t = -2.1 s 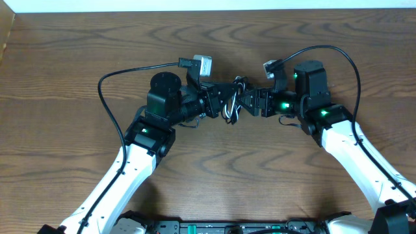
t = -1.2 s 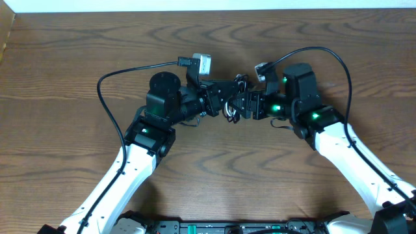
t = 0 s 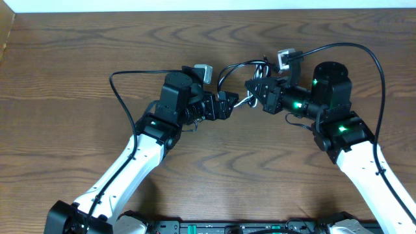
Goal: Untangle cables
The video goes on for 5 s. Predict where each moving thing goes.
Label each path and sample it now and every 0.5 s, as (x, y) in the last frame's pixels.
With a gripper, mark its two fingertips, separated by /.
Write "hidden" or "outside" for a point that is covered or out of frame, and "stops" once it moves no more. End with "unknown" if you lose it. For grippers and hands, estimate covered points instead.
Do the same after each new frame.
black cable: (250, 80) (255, 83) (260, 86) (247, 95) (234, 104) (232, 105) (233, 105) (235, 105) (236, 105) (237, 106) (245, 107)
white cable: (252, 87) (257, 86) (263, 87) (248, 97) (234, 107) (232, 109) (233, 108) (235, 108) (236, 108) (238, 109) (244, 109)
robot's left gripper: (212, 92)/(237, 96) (210, 90)/(235, 94) (210, 99)/(235, 101) (203, 100)/(229, 103) (198, 100)/(224, 102) (212, 100)/(238, 105) (222, 105)/(246, 112) (226, 109)/(250, 116) (227, 107)/(248, 113) (226, 106)/(242, 110) (238, 107)/(239, 107)
robot's right gripper: (248, 83)/(248, 83) (258, 78)/(258, 78) (278, 74)/(278, 74) (315, 66)/(315, 66) (328, 71)/(328, 71) (321, 90)/(323, 91) (319, 100)/(321, 101) (319, 105)/(321, 105) (318, 109)/(319, 109) (315, 112)/(315, 112) (315, 117)/(316, 117)

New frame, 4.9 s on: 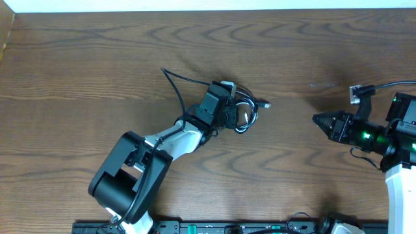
black cable: (243, 110) (249, 98) (252, 92) (255, 93) (257, 94) (260, 102) (258, 112) (258, 119) (261, 113) (240, 108) (246, 104)
white cable: (242, 112) (248, 102) (250, 95) (253, 97) (256, 98) (260, 105) (260, 111) (262, 115) (264, 111) (242, 107) (247, 103)
robot's left gripper: (236, 109)/(237, 109) (242, 86)/(243, 87) (241, 91)/(242, 92) (244, 94)/(245, 94) (255, 102)/(256, 102) (268, 113)/(269, 114) (269, 117)/(270, 117) (275, 119)/(276, 119) (279, 116)/(280, 116) (243, 107)/(244, 107) (251, 95)/(256, 97)
robot's right gripper: (314, 117)/(314, 117) (311, 116)/(314, 117) (281, 106)/(283, 106) (267, 104)/(268, 104) (268, 92)/(271, 92) (263, 82)/(263, 82) (257, 88)/(267, 87) (261, 91)/(273, 92) (276, 94)/(289, 98) (283, 92)/(297, 96) (283, 97)/(298, 100)

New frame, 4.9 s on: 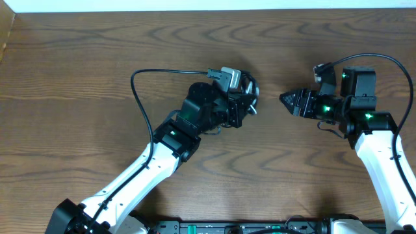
black cable: (245, 98) (248, 132) (250, 139) (250, 139) (250, 139) (250, 135) (252, 125) (257, 121) (258, 124) (255, 123) (255, 123)
white cable: (246, 97) (249, 130) (250, 140) (250, 140) (250, 140) (251, 135) (253, 126) (257, 123) (259, 126) (257, 126) (256, 126)
robot's left gripper: (252, 94)/(254, 96) (253, 92)/(275, 106) (230, 104)/(255, 113) (214, 113)/(240, 121) (211, 115)/(238, 123) (208, 118)/(236, 125) (215, 122)/(241, 128) (226, 117)/(252, 124) (231, 118)/(258, 126) (235, 121)/(261, 128) (236, 124)/(257, 130)
robot's right gripper: (281, 97)/(296, 100) (284, 99)/(301, 103) (284, 114)/(301, 118) (279, 124)/(296, 128) (265, 130)/(281, 132) (264, 132)/(267, 132) (266, 123)/(266, 123) (271, 122)/(271, 122) (270, 123)/(270, 123) (263, 121)/(263, 121) (264, 120)/(264, 120)

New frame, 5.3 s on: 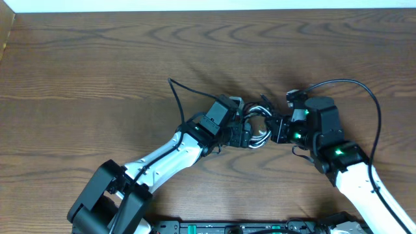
black cable: (255, 122) (248, 144) (248, 144) (248, 144) (248, 144) (248, 144) (249, 143) stops
white cable: (256, 127) (247, 148) (247, 148) (247, 148) (247, 148) (248, 147) stops
robot's left gripper: (230, 129)/(252, 134) (211, 130)/(234, 135) (214, 129)/(237, 134) (232, 144)/(253, 154) (216, 140)/(238, 149) (224, 136)/(237, 141) (237, 124)/(241, 126) (231, 122)/(239, 125) (225, 137)/(234, 140) (234, 150)/(245, 156) (232, 151)/(242, 155)
robot's right gripper: (268, 119)/(268, 119) (292, 114)/(292, 114) (296, 125)/(296, 125) (297, 126)/(297, 126) (297, 126)/(297, 126) (297, 125)/(297, 126) (295, 127)/(298, 128) (290, 129)/(291, 130) (289, 128)/(292, 130) (287, 126)/(294, 128) (286, 124)/(292, 126)

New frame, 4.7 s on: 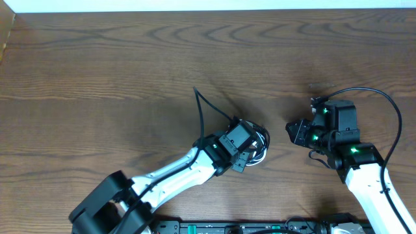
black cable: (249, 142) (253, 145) (249, 146) (224, 123) (237, 121) (240, 116) (234, 125) (218, 134) (214, 133) stops
white cable: (248, 145) (252, 148) (248, 148) (225, 124) (239, 122) (243, 117) (238, 129) (219, 137) (214, 136) stops
robot's left gripper: (232, 149)/(243, 155) (235, 150)/(241, 153) (238, 144)/(240, 145) (227, 114)/(230, 115) (238, 111)/(240, 112) (244, 106)/(246, 106) (250, 102)/(252, 102) (239, 107)/(241, 107) (205, 122)/(216, 123) (200, 131)/(211, 131) (193, 130)/(204, 130)
robot's right gripper: (287, 126)/(294, 128) (286, 124)/(292, 126) (287, 131)/(295, 134) (282, 130)/(293, 134) (263, 126)/(273, 128) (250, 125)/(261, 128) (254, 128)/(254, 128) (249, 126)/(266, 131) (258, 130)/(277, 137) stops

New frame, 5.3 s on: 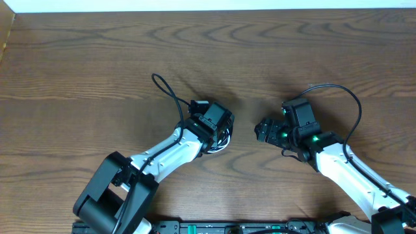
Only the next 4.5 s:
black cable: (214, 133) (216, 132) (233, 121) (237, 121) (244, 122) (250, 128) (252, 124) (257, 126) (264, 130) (269, 133)
white cable: (214, 136) (214, 135) (233, 122) (237, 122) (242, 122) (230, 126) (214, 119) (207, 122) (203, 128) (199, 133)
robot's left gripper: (193, 132)/(203, 133) (196, 134)/(197, 135) (217, 121)/(218, 121) (223, 117)/(224, 117) (228, 117)/(229, 117) (197, 105)/(198, 105) (160, 98)/(161, 97) (110, 100)/(111, 99) (78, 110)/(79, 109) (57, 121)/(58, 120)
robot's right gripper: (256, 129)/(278, 136) (255, 129)/(277, 137) (243, 126)/(262, 129) (247, 125)/(266, 128) (260, 125)/(260, 125) (293, 137)/(293, 137) (310, 136)/(310, 136) (346, 141)/(346, 141) (373, 152)/(373, 152) (387, 155)/(387, 155)

